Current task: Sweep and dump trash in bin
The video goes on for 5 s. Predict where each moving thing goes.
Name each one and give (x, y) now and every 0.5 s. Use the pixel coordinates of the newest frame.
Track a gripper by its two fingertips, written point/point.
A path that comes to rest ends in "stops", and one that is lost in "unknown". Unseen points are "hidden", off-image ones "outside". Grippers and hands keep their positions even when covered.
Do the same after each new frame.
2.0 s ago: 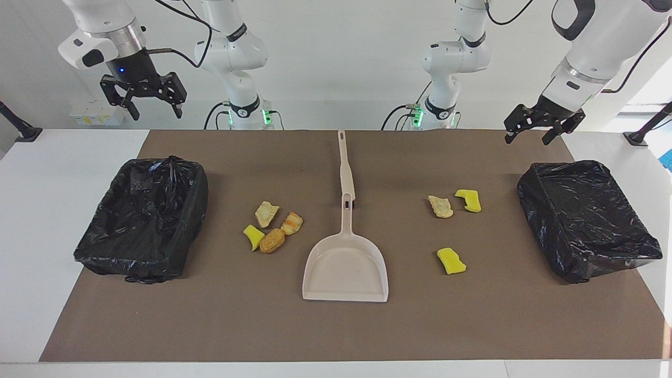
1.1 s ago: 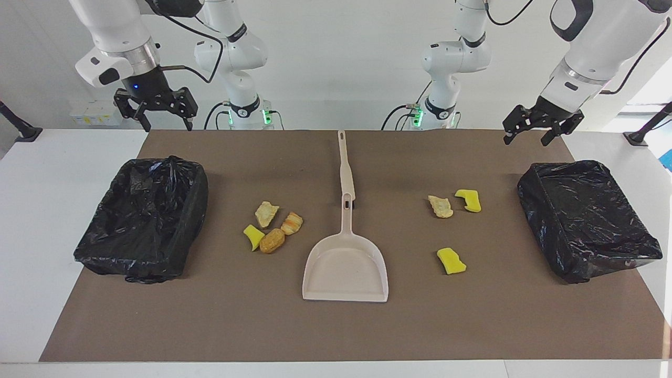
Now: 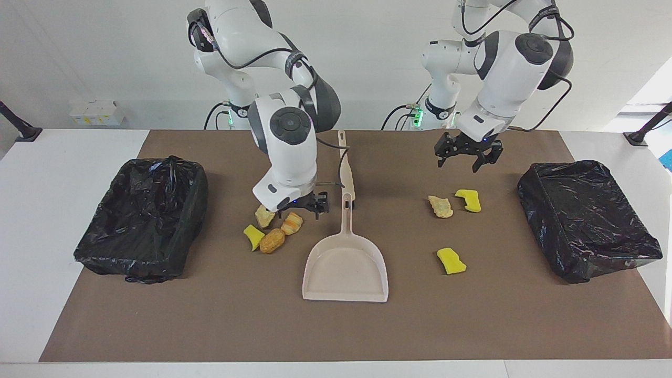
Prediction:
beige dustpan: (345, 262) (345, 262) (345, 262) (338, 266) (324, 273) (306, 257) (304, 237) (299, 225) (332, 220) (351, 215) (359, 210)
beige hand brush with black bristles: (345, 170) hidden hidden hidden (345, 170) (345, 171) (352, 175) (393, 182) (455, 200) (501, 217) (499, 243)
robot's left gripper: (442, 165)/(474, 169) (406, 163)/(434, 169) (365, 163)/(391, 170) (339, 152)/(364, 159) (330, 150)/(354, 155) (336, 153)/(352, 156) (343, 155)/(350, 156) (377, 156)/(385, 155) (437, 179)/(444, 176) (485, 194)/(493, 191) (485, 218)/(494, 218)
robot's right gripper: (279, 215)/(313, 216) (322, 224)/(353, 226) (336, 218)/(363, 219) (344, 220)/(354, 221) (325, 227)/(335, 227) (278, 208)/(289, 204) (258, 207)/(266, 199) (248, 206)/(254, 197) (292, 204)/(296, 196) (309, 202)/(313, 194) (319, 198)/(322, 190)

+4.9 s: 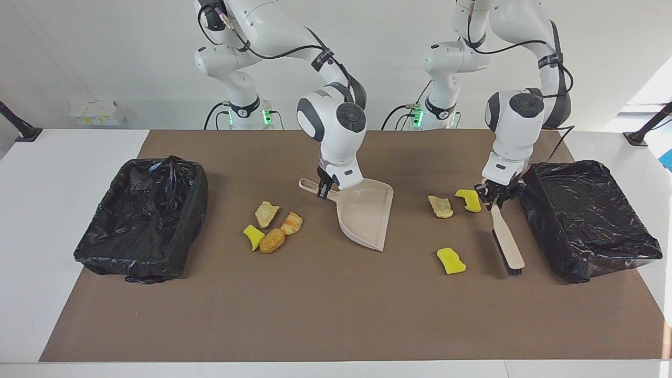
beige hand brush with black bristles: (504, 234) (480, 262) (422, 245) (385, 212) (405, 190) (446, 187) (441, 191) (435, 195) (427, 198) (383, 192) (368, 188)
yellow sponge piece: (452, 260) (448, 258) (409, 236) (372, 208) (371, 204) (373, 199) (372, 198) (371, 197) (371, 195) (362, 191) (352, 188)
notched yellow sponge piece: (469, 200) (469, 200) (469, 200) (469, 200) (469, 200) (468, 200) (453, 205) (438, 211) (420, 216) (372, 208) (353, 207)
tan bread scrap: (440, 206) (440, 206) (440, 206) (440, 206) (440, 206) (439, 206) (430, 211) (420, 217) (409, 222) (363, 215) (349, 213)
robot's left gripper: (489, 210)/(497, 208) (478, 236)/(487, 237) (423, 216)/(431, 219) (391, 187)/(398, 190) (398, 163)/(406, 163) (436, 164)/(443, 162) (477, 161)/(483, 157) (454, 166)/(461, 164) (414, 177)/(421, 176) (376, 172)/(383, 172) (358, 166)/(366, 167)

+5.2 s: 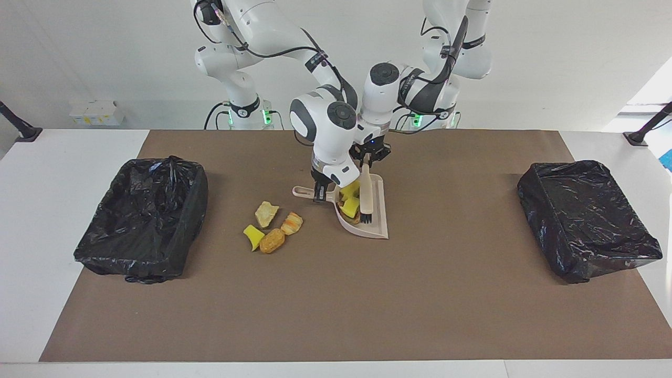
beige dustpan: (356, 205) (352, 208) (302, 205) (227, 200) (151, 194) (95, 184) (94, 194) (87, 195) (81, 195) (71, 195) (76, 189)
beige hand brush with black bristles: (365, 188) (397, 197) (397, 192) (379, 180) (362, 168) (359, 165) stops
yellow sponge piece: (350, 188) (350, 192) (305, 189) (234, 182) (164, 175) (111, 166) (120, 180) (115, 182) (112, 182) (111, 189) (136, 206)
notched yellow sponge piece: (350, 207) (347, 208) (293, 204) (214, 197) (134, 189) (85, 181) (123, 200) (143, 214) (133, 217) stops
tan bread scrap: (350, 214) (346, 217) (293, 215) (215, 209) (137, 204) (85, 196) (120, 212) (131, 216) (122, 217) stops
robot's left gripper: (361, 166)/(368, 167) (386, 176)/(393, 176) (398, 166)/(406, 165) (368, 155)/(375, 154) (352, 148)/(358, 148) (349, 146)/(356, 145) (351, 146)/(358, 146) (358, 157)/(381, 152) (385, 171)/(410, 168) (416, 186)/(446, 187) (460, 185)/(493, 189)
robot's right gripper: (317, 201)/(317, 193) (314, 202)/(315, 194) (279, 197)/(283, 188) (207, 183)/(213, 174) (100, 172)/(108, 163) (29, 162)/(37, 153) (32, 179)/(37, 169) (18, 175)/(24, 165) (19, 166)/(26, 156) (11, 161)/(18, 151) (19, 151)/(27, 142)

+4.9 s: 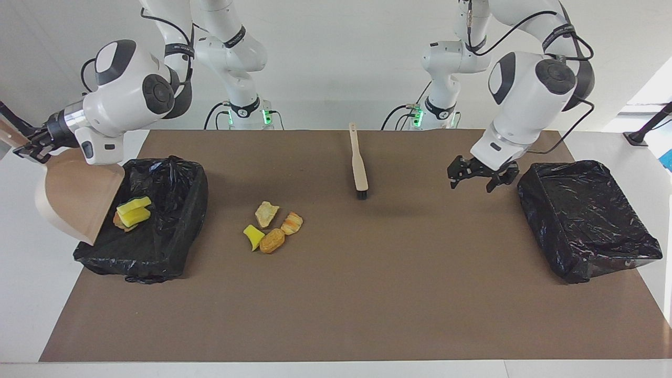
beige dustpan: (75, 190) (96, 185) (168, 206) (257, 220) (318, 243) (358, 248) (365, 250) (369, 252) stops
robot's left gripper: (453, 186)/(486, 190) (487, 175)/(521, 177) (492, 161)/(526, 163) (495, 152)/(530, 155) (494, 147)/(530, 150) (485, 143)/(522, 147) (489, 139)/(527, 143) (489, 139)/(526, 143) (485, 149)/(523, 154) (455, 182)/(490, 190) (393, 206)/(425, 216)
robot's right gripper: (19, 153)/(27, 143) (55, 128)/(70, 124) (156, 151)/(170, 151) (250, 170)/(261, 169) (314, 196)/(325, 195) (350, 202)/(360, 201) (355, 203)/(365, 203) (358, 210)/(370, 209) (344, 194)/(374, 193) (352, 155)/(380, 153) (341, 148)/(365, 146)

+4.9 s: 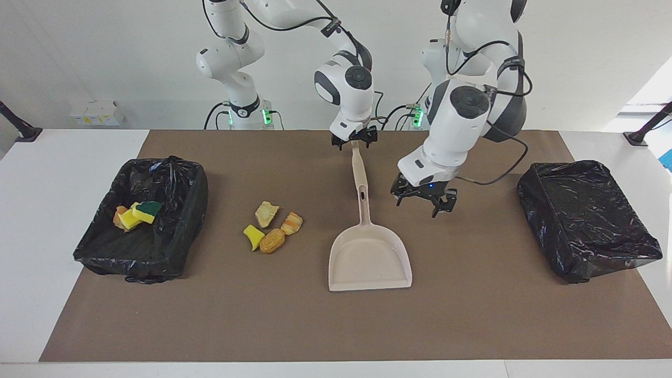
beige dustpan: (370, 253) (370, 253) (370, 253) (369, 253) (368, 253) (377, 249) (374, 236) (367, 216) (360, 199) (353, 201) (349, 206)
beige hand brush with black bristles: (358, 164) (358, 164) (358, 164) (344, 163) (296, 174) (252, 199) (264, 209) (281, 212) (299, 208) (322, 200) (309, 181)
small yellow-green sponge piece: (253, 236) (253, 236) (253, 236) (253, 236) (253, 236) (256, 235) (273, 228) (291, 224) (311, 221) (337, 216) (319, 213)
pale bread chunk: (267, 213) (267, 213) (267, 213) (267, 213) (267, 213) (268, 212) (277, 208) (291, 203) (312, 199) (323, 197) (327, 199)
orange striped pastry piece: (292, 223) (292, 223) (292, 223) (292, 223) (292, 223) (293, 222) (297, 219) (307, 215) (326, 210) (344, 203) (346, 206)
brown oval nugget: (272, 240) (272, 240) (272, 240) (272, 240) (272, 240) (274, 240) (286, 238) (300, 237) (316, 237) (323, 245) (322, 253)
robot's left gripper: (400, 204)/(432, 215) (360, 211)/(390, 217) (355, 212)/(371, 214) (358, 211)/(371, 212) (359, 209)/(369, 209) (380, 205)/(390, 207) (410, 203)/(419, 210) (409, 194)/(413, 203) (399, 179)/(401, 187) (391, 182)/(393, 190) (385, 190)/(389, 197)
robot's right gripper: (342, 149)/(366, 147) (343, 140)/(367, 137) (350, 140)/(357, 139) (342, 138)/(349, 138) (301, 139)/(309, 140) (233, 170)/(241, 170) (235, 187)/(243, 187) (275, 178)/(283, 177) (300, 175)/(307, 174) (321, 167)/(328, 166) (312, 145)/(319, 144)

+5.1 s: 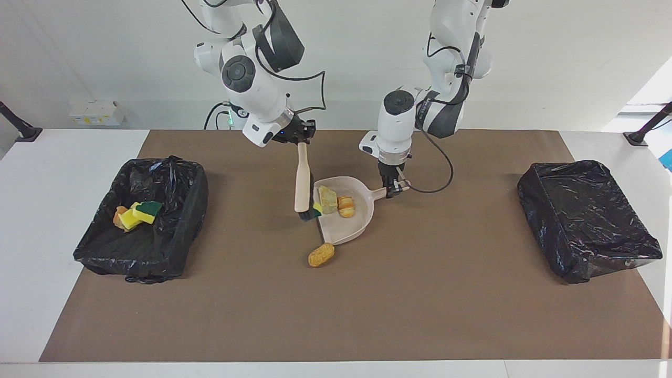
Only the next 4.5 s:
beige dustpan: (349, 207) (351, 211) (362, 210) (372, 218) (374, 223) (374, 224) (378, 225) (380, 228) (374, 229) (367, 233)
beige hand brush with black bristles: (303, 176) (271, 206) (282, 239) (311, 226) (318, 202) (294, 219) (288, 255) (302, 266) (340, 242) (331, 227)
small yellow-green sponge piece: (312, 212) (282, 241) (282, 274) (304, 267) (326, 254) (326, 254) (326, 254) (326, 254) (347, 228) (341, 224)
pale bread chunk: (328, 200) (331, 204) (342, 205) (351, 215) (353, 220) (354, 220) (358, 222) (360, 223) (359, 220) (353, 221)
orange striped pastry piece: (345, 207) (349, 210) (362, 209) (372, 216) (374, 221) (375, 221) (379, 223) (381, 225) (379, 225) (373, 228)
brown oval nugget: (321, 254) (330, 264) (335, 272) (336, 273) (336, 273) (336, 273) (336, 273) (337, 272) (384, 247) (376, 248)
robot's left gripper: (386, 190)/(389, 197) (389, 192)/(393, 200) (399, 186)/(404, 193) (407, 189)/(413, 196) (408, 193)/(414, 200) (409, 194)/(415, 201) (415, 196)/(421, 203) (418, 199)/(423, 207) (415, 202)/(421, 209) (406, 210)/(411, 217)
robot's right gripper: (299, 144)/(306, 142) (261, 168)/(270, 167) (269, 206)/(277, 204) (305, 192)/(312, 191) (312, 163)/(319, 161) (274, 186)/(282, 183) (256, 229)/(263, 224) (272, 238)/(279, 233) (316, 212)/(323, 208) (325, 198)/(333, 195)

